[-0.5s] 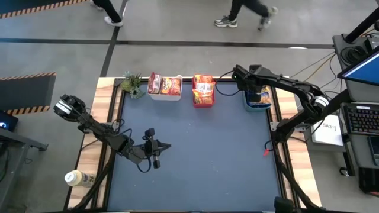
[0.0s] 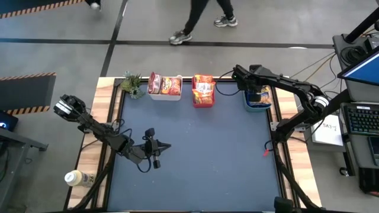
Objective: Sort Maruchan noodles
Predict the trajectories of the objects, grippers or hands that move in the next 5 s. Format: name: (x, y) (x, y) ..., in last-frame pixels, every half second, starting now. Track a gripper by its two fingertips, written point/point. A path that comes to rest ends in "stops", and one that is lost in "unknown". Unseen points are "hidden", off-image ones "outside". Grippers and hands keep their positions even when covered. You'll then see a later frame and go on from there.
robot's left gripper: (171, 146)/(171, 146) (171, 146)/(171, 146) (171, 146)/(171, 146) (173, 146)/(173, 146) (165, 139)/(165, 139) (154, 131)/(154, 131) (149, 127)/(149, 127) (146, 124)/(146, 124) stops
robot's right gripper: (256, 86)/(256, 82) (256, 86)/(256, 82) (259, 87)/(260, 81) (249, 92)/(252, 87) (225, 106)/(226, 101) (229, 113)/(230, 108) (236, 113)/(236, 111) (241, 116)/(242, 114) (238, 120)/(238, 118) stops

